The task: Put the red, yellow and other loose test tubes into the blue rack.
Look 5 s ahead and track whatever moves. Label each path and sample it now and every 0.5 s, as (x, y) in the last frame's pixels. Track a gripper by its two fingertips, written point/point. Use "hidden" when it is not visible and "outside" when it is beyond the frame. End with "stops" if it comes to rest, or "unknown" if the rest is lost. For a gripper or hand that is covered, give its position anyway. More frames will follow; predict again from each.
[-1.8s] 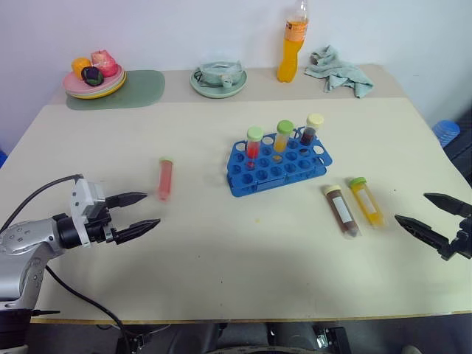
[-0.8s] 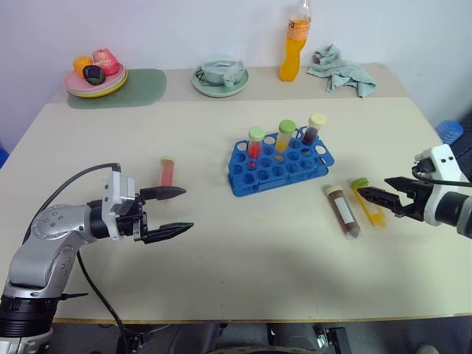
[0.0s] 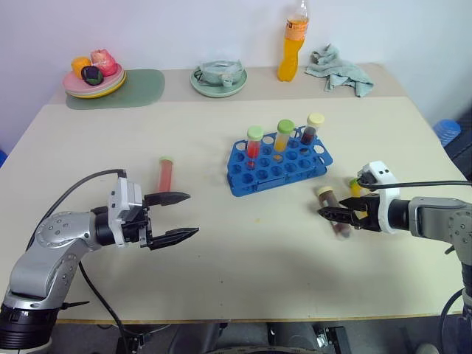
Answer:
brown test tube with cream cap: (334, 213) (332, 212) (333, 208) (339, 158) (343, 119) (322, 141) (319, 136) (317, 141) (317, 146) (320, 149) (321, 150)
left gripper: (191, 196)/(199, 229) (190, 198)/(200, 231) (192, 193)/(203, 225) (197, 183)/(207, 215) (204, 167)/(216, 197) (206, 156)/(221, 184) (210, 159)/(226, 188) (211, 163)/(226, 192) (215, 166)/(228, 196) (221, 169)/(234, 199) (223, 172)/(236, 201)
right gripper: (317, 212)/(339, 202) (317, 208)/(332, 199) (316, 202)/(328, 193) (324, 147)/(341, 140) (336, 103)/(356, 102) (316, 127)/(334, 127) (313, 122)/(332, 123) (310, 131)/(330, 129) (312, 131)/(340, 123) (340, 133)/(378, 120) (356, 165)/(389, 158)

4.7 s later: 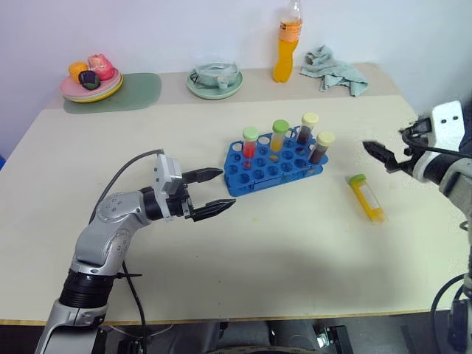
yellow test tube with green cap: (367, 199) (369, 200) (369, 200) (367, 198) (359, 197) (340, 192) (305, 161) (286, 149) (284, 154) (286, 157) (287, 158)
left gripper: (223, 171)/(236, 201) (223, 173)/(237, 202) (215, 176)/(230, 204) (215, 179)/(230, 207) (215, 177)/(231, 204) (214, 175)/(231, 201) (212, 170)/(228, 195) (208, 166)/(224, 191) (192, 151)/(213, 173) (163, 134)/(189, 144) (153, 139)/(176, 143)
right gripper: (363, 142)/(400, 131) (352, 181)/(381, 176) (347, 198)/(375, 192) (354, 199)/(372, 191) (348, 197)/(363, 188) (328, 192)/(343, 182) (295, 159)/(312, 154) (277, 145)/(296, 142) (277, 155)/(298, 145) (298, 171)/(319, 148) (320, 183)/(336, 152)

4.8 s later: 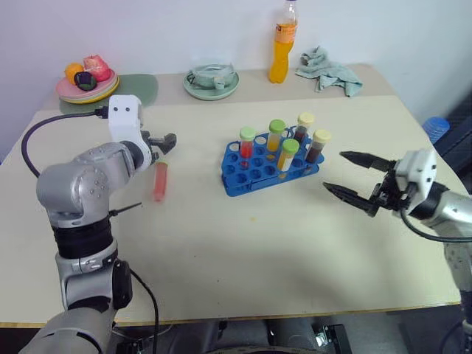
red test tube with light green cap: (160, 181) (165, 180) (169, 179) (171, 178) (208, 159) (252, 148) (265, 152) (269, 153) (267, 152) stops
left gripper: (150, 133)/(175, 136) (157, 148)/(177, 152) (164, 162)/(179, 168) (170, 165)/(180, 171) (207, 146)/(218, 154) (249, 134)/(262, 145) (263, 140)/(274, 151) (268, 142)/(279, 155) (265, 142)/(280, 162) (264, 142)/(281, 166) (263, 142)/(281, 167)
right gripper: (322, 183)/(339, 153) (316, 184)/(332, 151) (310, 184)/(325, 150) (309, 187)/(323, 153) (311, 190)/(328, 158) (314, 196)/(336, 168) (315, 202)/(340, 177) (315, 203)/(342, 179) (315, 200)/(343, 176) stops

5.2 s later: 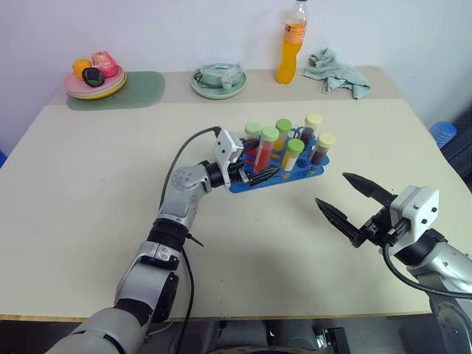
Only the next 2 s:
red test tube with light green cap: (265, 151) (263, 150) (264, 150) (264, 150) (258, 164)
left gripper: (263, 142)/(281, 167) (263, 142)/(282, 167) (263, 141)/(280, 167) (260, 134)/(278, 158) (269, 141)/(288, 167)

